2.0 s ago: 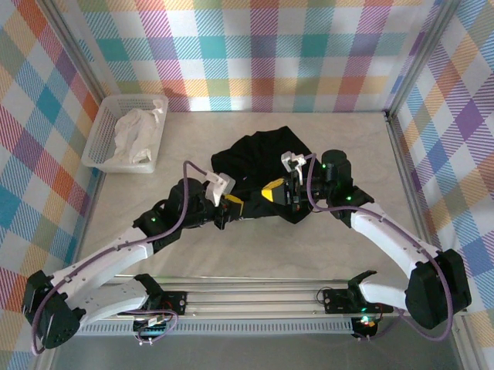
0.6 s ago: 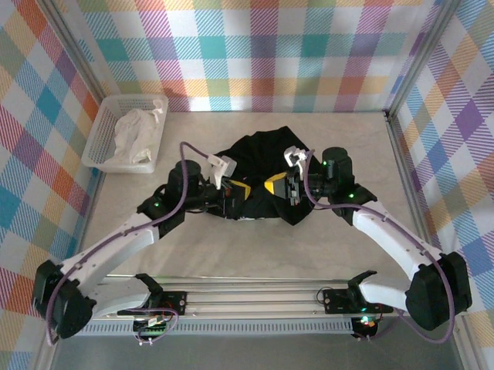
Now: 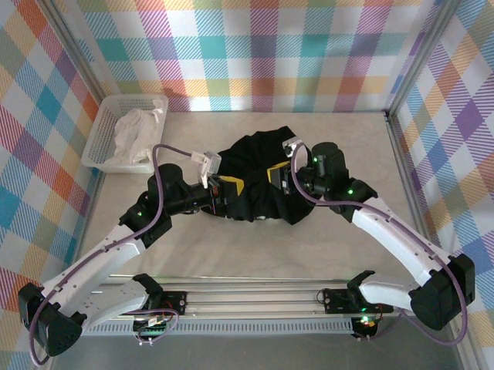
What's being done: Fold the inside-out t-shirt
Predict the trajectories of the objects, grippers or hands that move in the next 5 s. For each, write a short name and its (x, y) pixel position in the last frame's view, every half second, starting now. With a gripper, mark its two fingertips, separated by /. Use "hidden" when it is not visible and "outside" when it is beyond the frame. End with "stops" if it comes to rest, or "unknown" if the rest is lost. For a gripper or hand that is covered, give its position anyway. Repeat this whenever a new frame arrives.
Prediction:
robot's left gripper: (243, 183)/(243, 183) (236, 180)/(236, 180) (225, 197)/(225, 197) (240, 213)/(251, 214) (233, 193)/(234, 193) (239, 192)/(239, 192) (240, 189)/(241, 189) (239, 189)/(239, 189) (200, 185)/(213, 185) (212, 202)/(220, 203) (226, 198)/(226, 198)
robot's right gripper: (269, 171)/(272, 169) (268, 201)/(276, 195) (262, 218)/(268, 216) (265, 203)/(265, 203) (267, 194)/(268, 194) (266, 188)/(267, 187) (265, 205)/(271, 192) (256, 200)/(257, 197) (231, 186)/(231, 186) (228, 184)/(229, 184) (251, 174)/(252, 174)

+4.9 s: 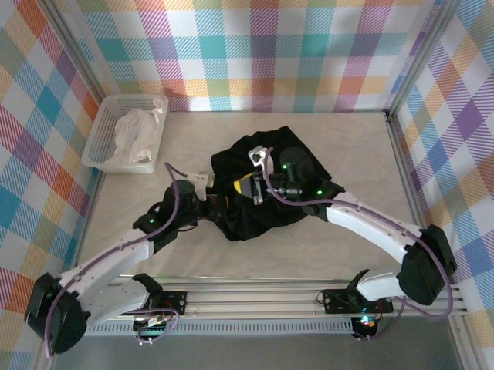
robot's left gripper: (227, 199)/(227, 199) (233, 206)/(233, 206) (214, 191)/(225, 197) (197, 194)/(216, 200) (212, 189)/(231, 197) (219, 182)/(219, 182) (221, 187)/(221, 187) (212, 191)/(214, 191) (209, 192)/(209, 192) (221, 200)/(221, 200) (233, 210)/(234, 210)
robot's right gripper: (236, 183)/(237, 182) (257, 182)/(257, 182) (245, 190)/(245, 189) (237, 184)/(237, 183) (236, 184)/(237, 183) (238, 185)/(239, 185) (254, 173)/(254, 173) (238, 189)/(239, 188) (242, 188)/(243, 187) (260, 166)/(260, 166) (260, 170)/(261, 170)

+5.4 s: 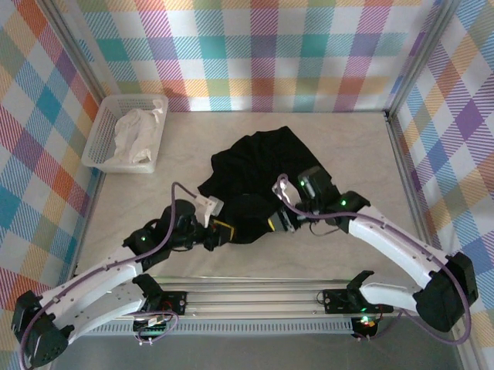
black floral t-shirt: (263, 183) (263, 189) (263, 189) (256, 191) (250, 193) (247, 195) stops
robot's left gripper: (229, 227)/(233, 229) (188, 196)/(204, 191) (204, 193)/(216, 189) (204, 145)/(204, 145) (195, 165)/(195, 165) (196, 184)/(196, 184) (189, 194)/(190, 194) (201, 196)/(220, 200) (230, 187)/(230, 187) (232, 182)/(232, 182) (223, 183)/(223, 183)
robot's right gripper: (269, 222)/(273, 219) (262, 180)/(276, 176) (246, 159)/(261, 155) (275, 117)/(275, 117) (300, 189)/(314, 184) (242, 202)/(255, 190) (245, 188)/(246, 188) (240, 182)/(240, 182) (255, 181)/(256, 180) (254, 208)/(265, 196) (242, 204)/(246, 200)

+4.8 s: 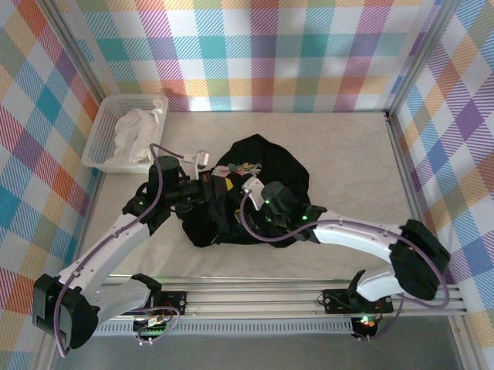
robot's left gripper: (232, 184)/(232, 184) (207, 177)/(208, 177) (203, 194)/(216, 194) (224, 199)/(232, 198) (226, 171)/(226, 171) (231, 174)/(231, 174) (229, 176)/(229, 176) (192, 181)/(206, 178) (206, 198)/(217, 201) (231, 200)/(240, 202) (235, 189)/(238, 189)
robot's right gripper: (238, 210)/(251, 198) (243, 196)/(243, 196) (240, 193)/(240, 192) (242, 190)/(242, 190) (263, 186)/(263, 186) (265, 193)/(277, 181) (241, 196)/(245, 188) (238, 188)/(238, 187) (238, 178)/(238, 177) stops

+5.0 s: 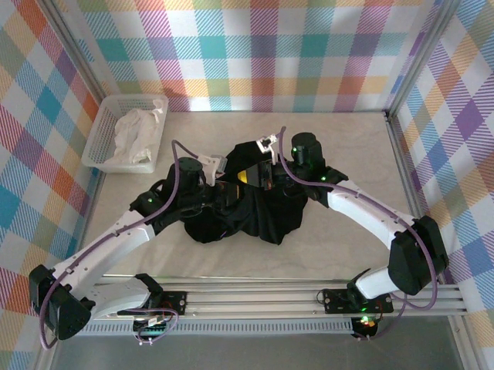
robot's left gripper: (236, 189)/(238, 189) (237, 179)/(237, 179) (235, 174)/(235, 174) (213, 173)/(218, 171) (215, 188)/(225, 186) (232, 182)/(232, 182) (224, 179)/(224, 180) (226, 182)/(226, 182) (197, 183)/(209, 184) (202, 194)/(221, 193) (196, 190)/(221, 189)
robot's right gripper: (240, 175)/(240, 175) (254, 190)/(267, 180) (247, 196)/(249, 194) (247, 191)/(247, 190) (246, 191)/(246, 191) (249, 202)/(250, 198) (258, 196)/(269, 178) (242, 194)/(244, 189) (237, 183)/(237, 182) (238, 173)/(239, 173) (239, 174)/(240, 173)

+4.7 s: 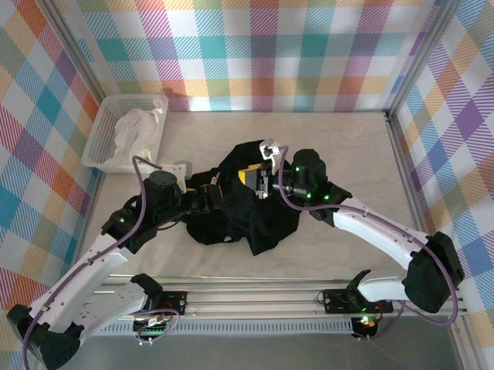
robot's left gripper: (195, 191)/(218, 190) (210, 190)/(229, 190) (226, 184)/(227, 184) (225, 180)/(225, 180) (228, 183)/(228, 183) (213, 180)/(219, 181) (208, 193)/(217, 195) (229, 193)/(229, 193) (233, 188)/(233, 188) stops
robot's right gripper: (240, 173)/(240, 173) (238, 177)/(238, 176) (243, 185)/(243, 185) (256, 197)/(262, 186) (236, 205)/(241, 191) (244, 191)/(244, 191) (240, 189)/(240, 188) (253, 188)/(253, 188) (263, 188)/(273, 183) (245, 209)/(253, 200) (236, 215)/(243, 207)

